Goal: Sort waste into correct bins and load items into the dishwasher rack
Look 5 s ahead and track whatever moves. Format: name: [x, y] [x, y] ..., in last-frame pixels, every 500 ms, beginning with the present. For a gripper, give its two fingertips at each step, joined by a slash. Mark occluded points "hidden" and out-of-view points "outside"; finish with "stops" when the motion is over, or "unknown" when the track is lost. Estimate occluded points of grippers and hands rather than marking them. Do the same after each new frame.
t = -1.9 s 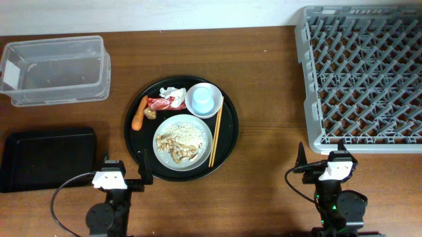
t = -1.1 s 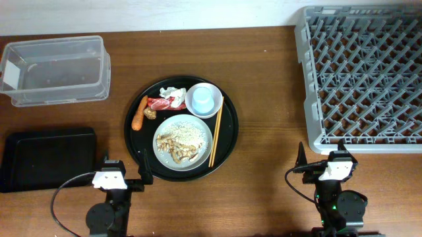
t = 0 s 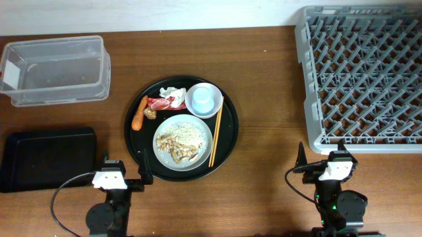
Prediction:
left gripper: [107, 151]/[145, 149] [107, 151]/[145, 149] [107, 151]/[145, 149] [113, 143]/[151, 151] [147, 137]/[175, 155] [181, 131]/[200, 160] [199, 131]/[217, 158] [204, 133]/[226, 152] [204, 133]/[224, 149] [204, 134]/[221, 148] [205, 136]/[219, 148]

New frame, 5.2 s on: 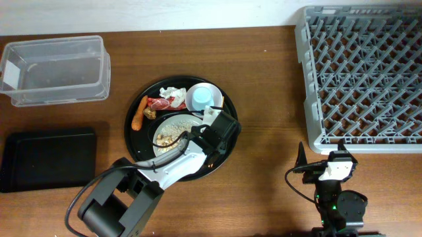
pale round plate: [183, 142] [183, 142] [183, 142] [183, 142] [183, 142] [180, 142] [177, 142] [175, 142] [175, 142] [171, 141] [168, 139]
rice and food scraps: [180, 143] [180, 143] [180, 143] [180, 143] [180, 143] [177, 142] [174, 142] [171, 142] [171, 142] [168, 140] [165, 139]
left gripper: [205, 136]/[219, 147] [205, 137]/[218, 147] [206, 138]/[217, 146] [207, 139]/[216, 146] [208, 140]/[214, 145] [206, 140]/[212, 145] [203, 141]/[209, 146] [201, 142]/[207, 146] [201, 142]/[207, 146] [198, 140]/[204, 144] [195, 138]/[200, 142]

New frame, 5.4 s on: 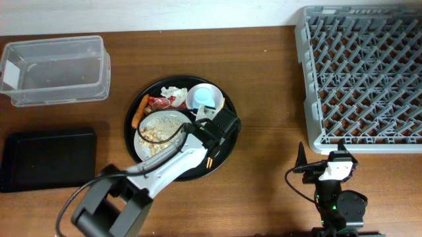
pale round plate: [165, 138] [153, 137] [130, 136] [104, 134] [79, 132] [58, 141] [50, 139] [47, 138] [49, 140] [49, 131] [49, 131]
rice and food scraps: [162, 138] [149, 137] [126, 136] [98, 136] [76, 136] [59, 149] [53, 156] [51, 159] [53, 162] stops
left gripper: [192, 136]/[198, 141] [181, 135]/[186, 139] [158, 129]/[164, 134] [128, 120]/[134, 124] [94, 113]/[100, 116] [67, 118]/[73, 117] [46, 118]/[51, 114] [32, 120]/[37, 117] [30, 126]/[34, 121] [30, 118]/[34, 113] [29, 118]/[33, 113]

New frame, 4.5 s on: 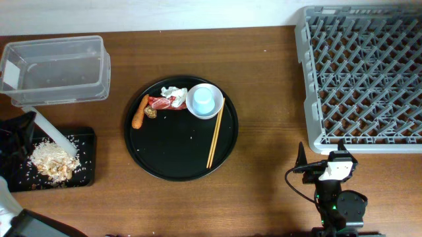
pale round plate: [49, 131] [49, 131] [70, 121] [121, 128] [160, 140] [175, 143] [181, 144] stops
left gripper: [30, 118]/[34, 113] [29, 118]/[33, 113] [50, 106]/[54, 102] [114, 110]/[119, 106] [172, 122]/[177, 125] [192, 126]/[197, 130] [198, 120]/[211, 129] [196, 114]/[215, 128] [196, 114]/[215, 127] [199, 113]/[217, 129] [200, 107]/[217, 126]

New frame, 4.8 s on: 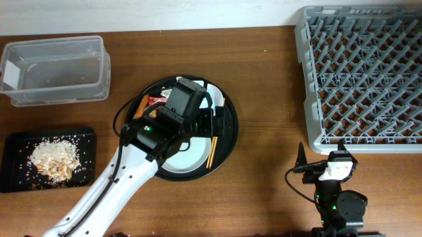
left gripper: [203, 113]/[220, 132] [195, 99]/[212, 117] [168, 99]/[184, 109] [141, 100]/[156, 100] [143, 110]/[159, 104] [145, 117]/[162, 108] [145, 118]/[159, 110] [146, 118]/[156, 111] [146, 120]/[156, 113] [135, 122]/[145, 115] [87, 122]/[97, 116]

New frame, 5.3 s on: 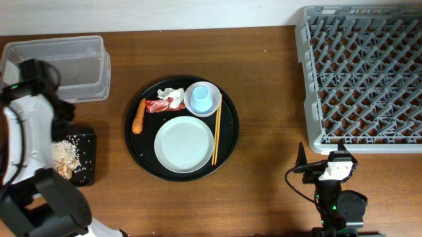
brown food lump: hidden [67, 155] [67, 155] hidden hidden hidden hidden hidden [67, 155] [75, 154] [80, 154]
orange carrot: [139, 117] [139, 117] [139, 117] [139, 117] [139, 117] [137, 111] [135, 106] [120, 108] [56, 143] [49, 153] [52, 154]
left gripper: [58, 122]/[68, 117] [53, 151]/[63, 142] [63, 150]/[78, 127] [129, 118]/[144, 105] [132, 118]/[148, 115] [131, 114]/[145, 112] [130, 110]/[142, 109] [116, 114]/[125, 111] [51, 148]/[55, 139] [37, 159]/[41, 144] [53, 151]/[57, 125]

